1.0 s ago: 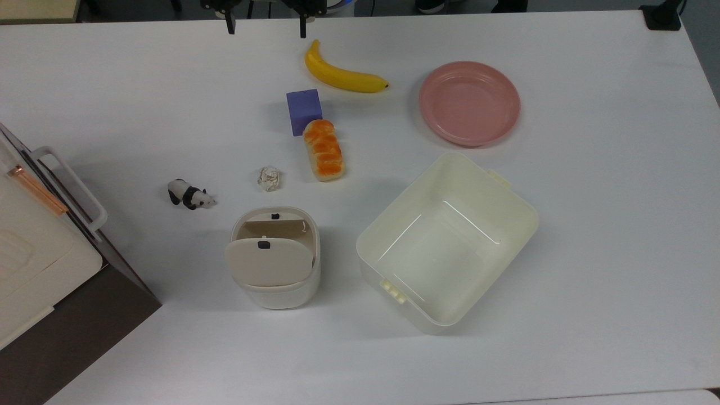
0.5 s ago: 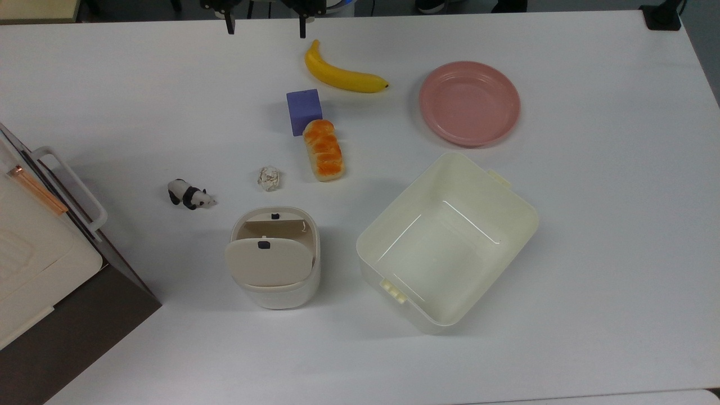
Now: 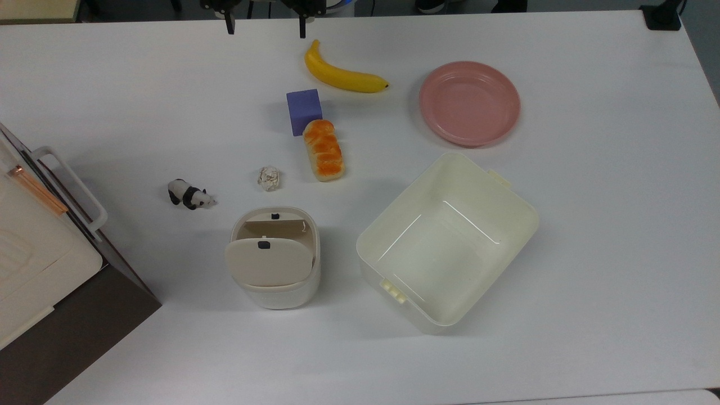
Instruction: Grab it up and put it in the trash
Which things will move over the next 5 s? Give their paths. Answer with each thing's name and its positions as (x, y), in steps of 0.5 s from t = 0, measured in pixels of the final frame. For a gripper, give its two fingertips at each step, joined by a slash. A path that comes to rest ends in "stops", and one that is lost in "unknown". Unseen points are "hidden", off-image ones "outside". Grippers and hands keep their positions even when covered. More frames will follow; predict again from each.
gripper: (235, 30)/(299, 34) (276, 36)/(339, 34) (300, 40)/(362, 36) (311, 88)/(366, 83) (311, 101)/(364, 96) (284, 113)/(337, 111) (224, 121)/(277, 118) (221, 153)/(270, 150) (230, 173)/(277, 170) (246, 179)/(291, 177) (258, 182)/(274, 181)

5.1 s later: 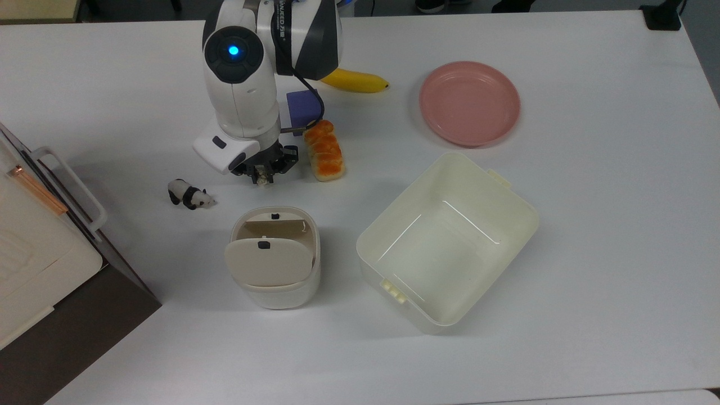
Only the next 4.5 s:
crumpled white paper ball: (262, 175) (247, 177) (252, 187) (260, 218) hidden hidden hidden hidden hidden hidden
gripper: (258, 182)/(272, 181) (240, 188)/(255, 188) (241, 194)/(259, 194) (245, 227)/(274, 226) (242, 224)/(297, 221) (246, 144)/(307, 142) (248, 39)/(311, 46) (242, 25)/(305, 30) (245, 27)/(308, 32) (242, 33)/(305, 39)

